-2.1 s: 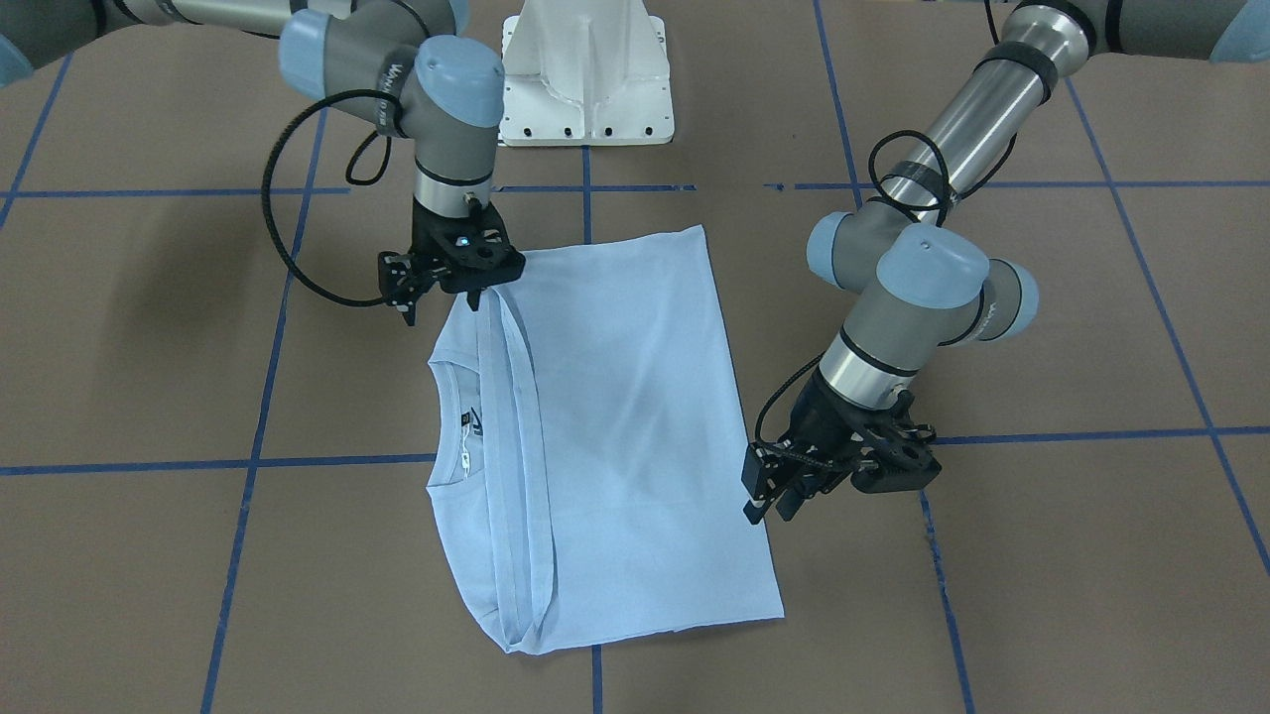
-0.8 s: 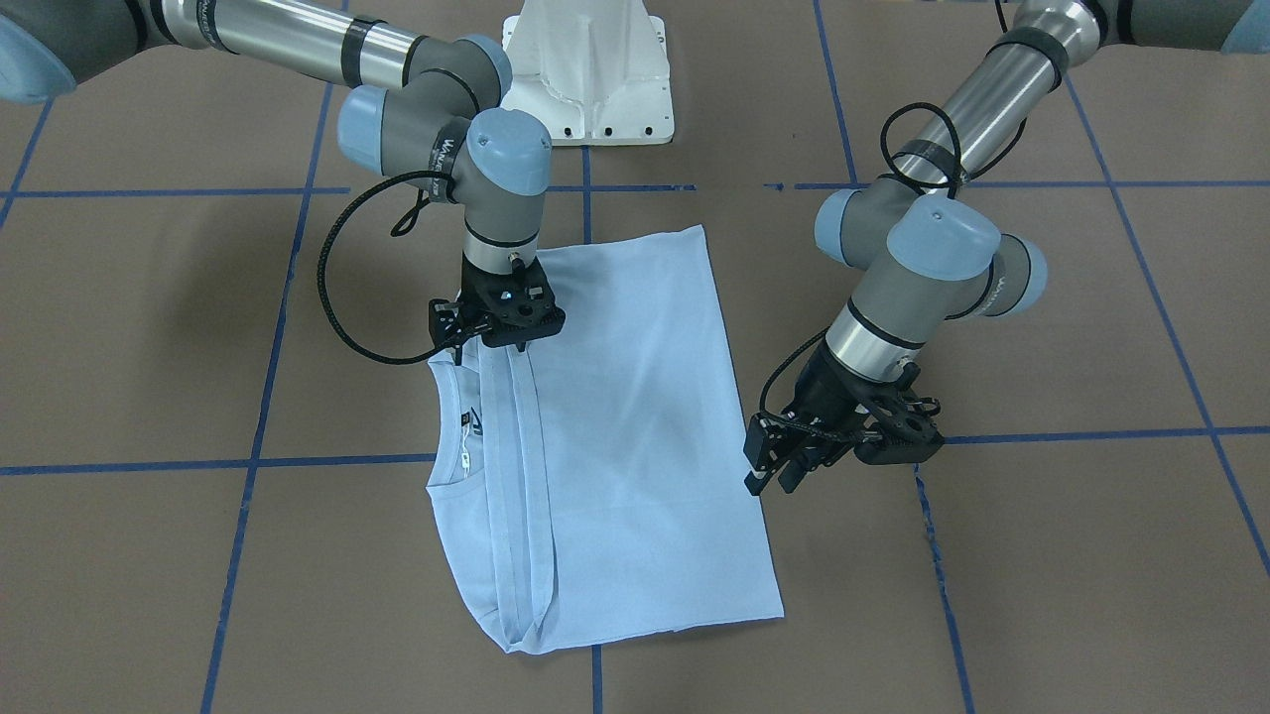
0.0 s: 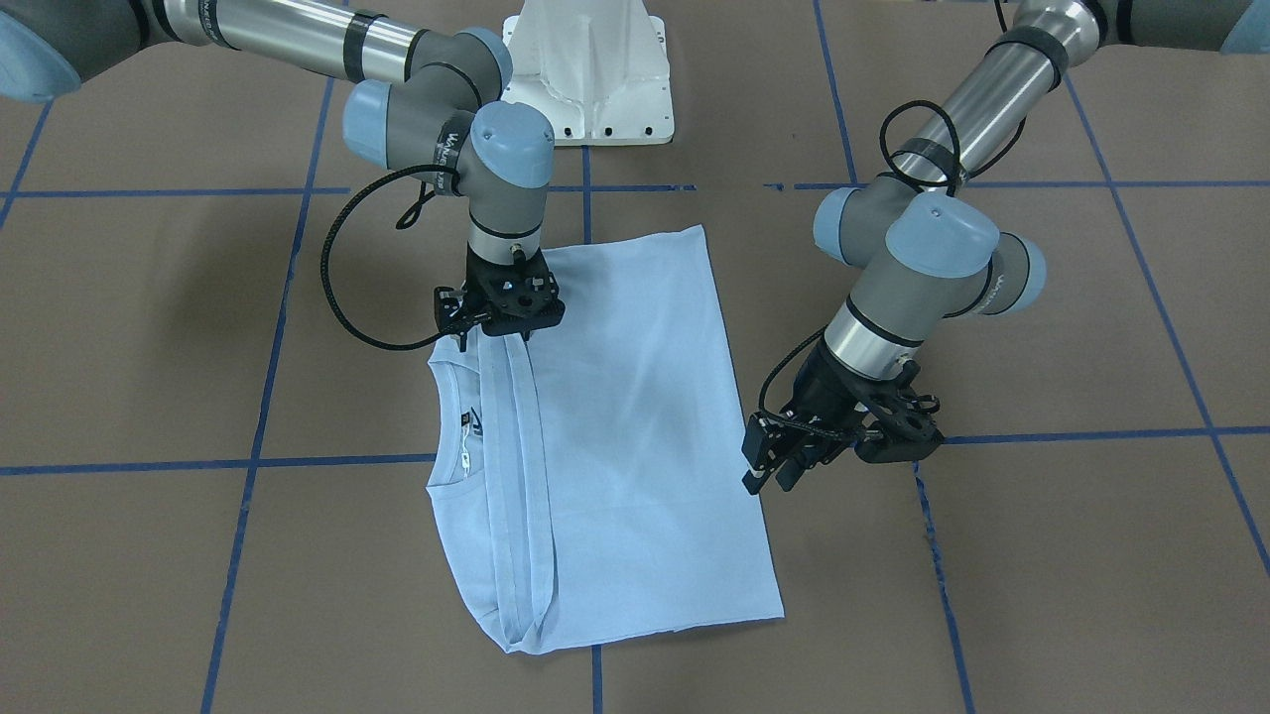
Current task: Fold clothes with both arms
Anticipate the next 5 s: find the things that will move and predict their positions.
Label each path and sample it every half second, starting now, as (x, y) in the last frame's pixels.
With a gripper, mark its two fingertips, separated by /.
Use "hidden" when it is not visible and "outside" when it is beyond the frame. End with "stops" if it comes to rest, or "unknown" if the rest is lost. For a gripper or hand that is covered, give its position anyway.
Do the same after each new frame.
robot's left gripper: (780, 492)/(749, 494) (785, 491)/(754, 494) (783, 488)/(752, 490) (781, 485)/(749, 487) (780, 484)/(749, 487) (775, 480)/(744, 483) (772, 475)/(740, 477) (771, 474)/(740, 477) (768, 472)/(736, 474) stops
robot's right gripper: (521, 338)/(464, 348) (449, 332)/(390, 344) (436, 334)/(374, 348) (523, 404)/(459, 413) (514, 471)/(449, 479) (480, 487)/(409, 497) (518, 361)/(452, 352) (512, 306)/(467, 282) (500, 293)/(461, 270) (493, 292)/(459, 271) (486, 289)/(466, 277)

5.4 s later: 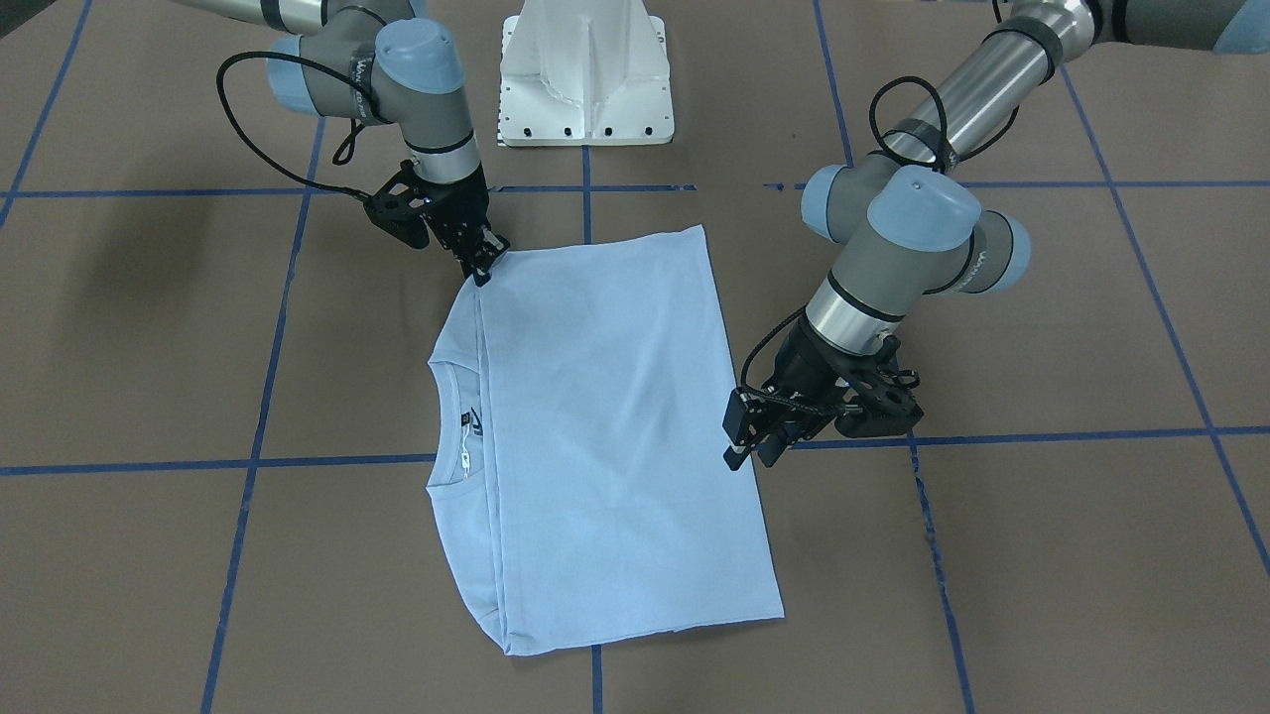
light blue T-shirt: (599, 440) (598, 436) (591, 426) (580, 412) (579, 409) (578, 407) (573, 398) (566, 380) (552, 336) (544, 339) (541, 383)
robot's left gripper: (762, 468)/(730, 470) (759, 465)/(726, 467) (723, 358)/(694, 361) (687, 241)/(658, 249) (698, 219)/(671, 227) (690, 215)/(669, 222) (677, 216)/(672, 218) (664, 175)/(664, 175) (655, 116)/(654, 116) (658, 209)/(657, 209) (686, 337)/(685, 337)
robot's right gripper: (484, 285)/(473, 278) (483, 275)/(481, 274) (464, 252)/(462, 251) (463, 240)/(462, 239) (462, 239)/(461, 238) (462, 240)/(460, 239) (462, 239)/(460, 239) (463, 197)/(461, 196) (436, 157)/(435, 156) (433, 233)/(431, 232) (433, 353)/(431, 352)

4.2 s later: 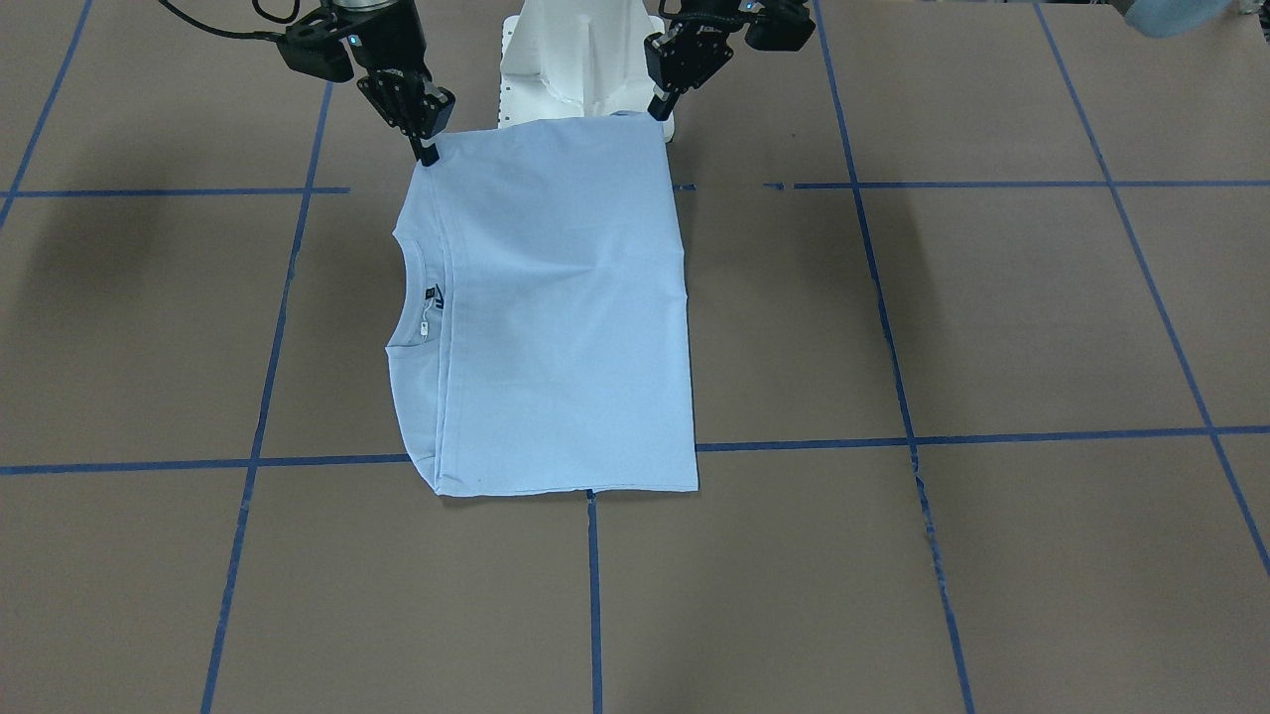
light blue T-shirt: (546, 315) (543, 359) (539, 403) (538, 427) stops
robot's left gripper: (650, 147)/(649, 147) (673, 267)/(673, 267) (706, 412)/(705, 412) (777, 535)/(745, 537) (837, 476)/(805, 473) (931, 426)/(897, 420) (1147, 404)/(1107, 394) outside outside outside outside
robot's right gripper: (430, 179)/(428, 178) (429, 287)/(426, 286) (437, 426)/(435, 425) (406, 573)/(372, 563) (290, 587)/(211, 571) (277, 544)/(202, 528) (153, 458)/(73, 455) outside outside outside outside

